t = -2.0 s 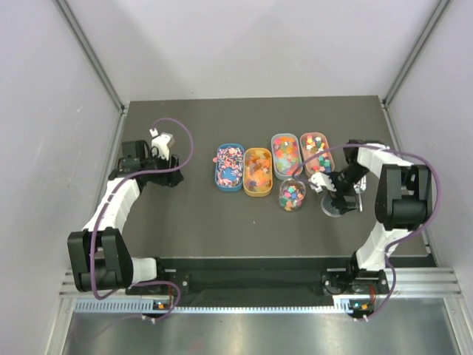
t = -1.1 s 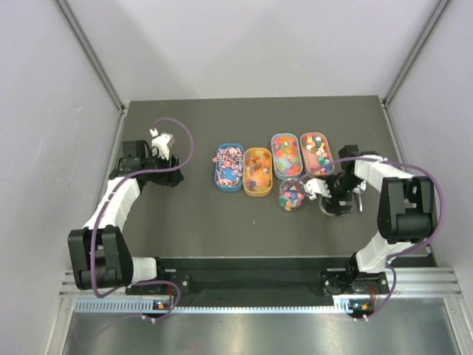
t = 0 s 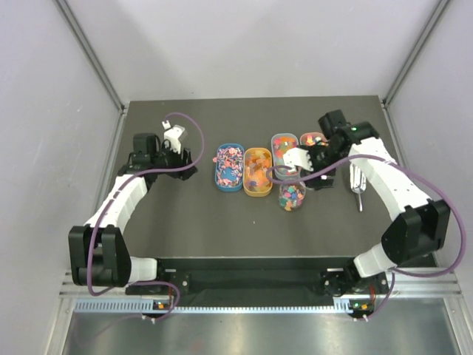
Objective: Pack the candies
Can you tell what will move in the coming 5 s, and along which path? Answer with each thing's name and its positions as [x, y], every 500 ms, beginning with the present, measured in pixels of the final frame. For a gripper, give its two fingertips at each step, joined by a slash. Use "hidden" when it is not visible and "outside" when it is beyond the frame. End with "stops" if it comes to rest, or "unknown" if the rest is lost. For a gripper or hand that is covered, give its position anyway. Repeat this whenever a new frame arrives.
round silver jar lid: [316, 177] [295, 188] stops
robot's left gripper: [186, 165]/[197, 170] [185, 163]/[196, 168] [183, 165]/[194, 170] [183, 165]/[194, 170] [183, 166]/[195, 172] [220, 174]/[229, 182] [241, 197]/[250, 204] [243, 221]/[249, 234] [263, 213]/[269, 229] [284, 203]/[290, 218] [286, 206]/[294, 223]
robot's right gripper: [315, 187]/[309, 165] [298, 197]/[291, 178] [297, 197]/[291, 178] [298, 200]/[290, 177] [300, 197]/[294, 172] [304, 162]/[310, 133] [306, 189]/[294, 162] [306, 177]/[309, 153] [313, 174]/[323, 157] stops

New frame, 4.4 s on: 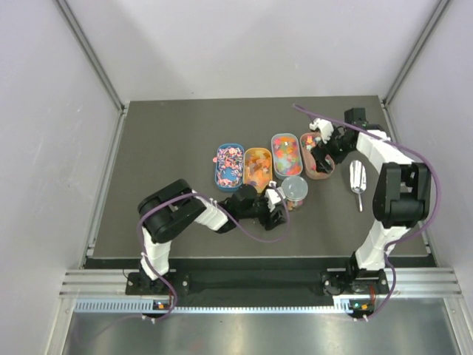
clear candy jar: [293, 194] [296, 194] [298, 194] [300, 194] [298, 198] [298, 200] [299, 203] stops
round silver jar lid: [295, 188] [297, 189] [299, 189] [301, 190] [299, 194] [299, 195] [300, 199] [301, 199] stops
robot's left gripper: [279, 206]/[286, 221] [287, 204]/[295, 221] [286, 203]/[294, 219] [287, 195]/[298, 212] [287, 198]/[299, 216] [283, 204]/[295, 224] [290, 202]/[302, 222] stops
robot's right gripper: [317, 170]/[330, 154] [314, 173]/[325, 156] [319, 176]/[330, 156] [312, 185]/[321, 164] [309, 189]/[318, 168] [315, 189]/[324, 168] [314, 196]/[323, 175] [315, 196]/[324, 175] [326, 188]/[338, 167] [347, 159]/[355, 134] [325, 192]/[310, 169]

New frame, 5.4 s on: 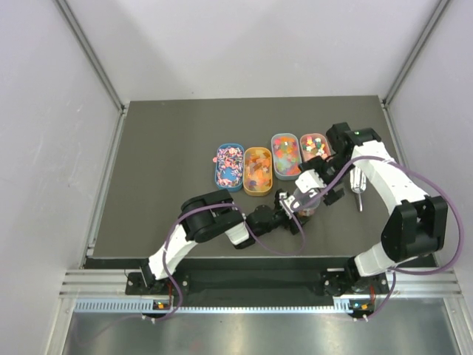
robot's right gripper: [324, 200]/[307, 178] [317, 202]/[298, 180] [319, 208]/[299, 188] [319, 208]/[299, 189] [317, 207]/[301, 189] [315, 209]/[303, 189] [309, 212]/[306, 191] [302, 215]/[308, 195] [303, 214]/[310, 193] [309, 218]/[310, 194] [313, 214]/[310, 189]

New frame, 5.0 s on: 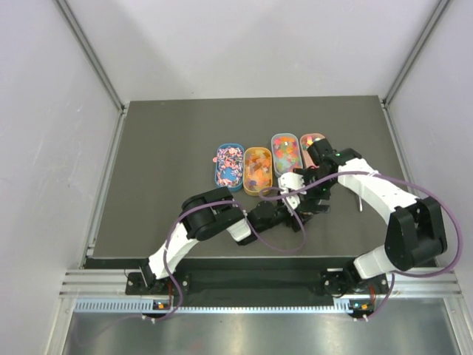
clear candy jar: [305, 203] [305, 202] [305, 202] [305, 201] [306, 199] [306, 198] [306, 197] [307, 193] [307, 191] [311, 207] [313, 214]
round silver jar lid: hidden [307, 197] [306, 197] hidden hidden hidden hidden [309, 189] [309, 186] [312, 202] [314, 210]
robot's left gripper: [296, 199]/[308, 217] [296, 199]/[308, 216] [296, 199]/[309, 216] [296, 199]/[309, 216] [295, 197]/[307, 214] [295, 196]/[307, 213] [296, 196]/[308, 213] [296, 194]/[308, 210] [294, 191]/[308, 207] [293, 205]/[308, 221] [299, 215]/[313, 232]
robot's right gripper: [314, 213]/[309, 188] [317, 211]/[307, 188] [317, 211]/[308, 188] [312, 211]/[309, 189] [305, 209]/[308, 188] [305, 211]/[312, 191] [312, 215]/[317, 193] [331, 238]/[333, 216] [347, 194]/[357, 171] [318, 155]/[330, 142] [310, 154]/[316, 129]

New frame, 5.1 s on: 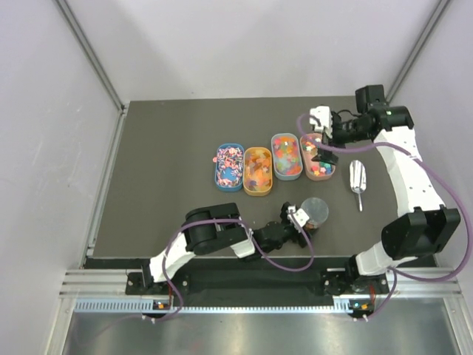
robot's right gripper: [312, 160]/[312, 132] [332, 209]/[317, 187] [331, 214]/[312, 194] [332, 220]/[313, 201] [330, 219]/[312, 201] [329, 219]/[311, 202] [325, 223]/[315, 201] [319, 224]/[323, 204] [314, 221]/[324, 208] [313, 221]/[324, 205] [323, 230]/[328, 207]

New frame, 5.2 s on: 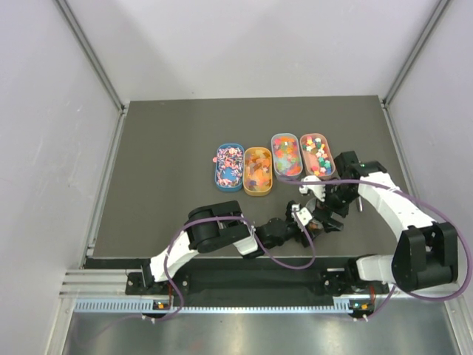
robot's right gripper: [326, 231]/[329, 208] [337, 233]/[338, 208] [362, 207]/[363, 182] [344, 197]/[344, 189] [339, 207]/[328, 181] [336, 219]/[318, 197] [334, 220]/[316, 198] [333, 219]/[318, 199] [333, 220]/[322, 199] [334, 222]/[326, 201] [333, 225]/[328, 204]

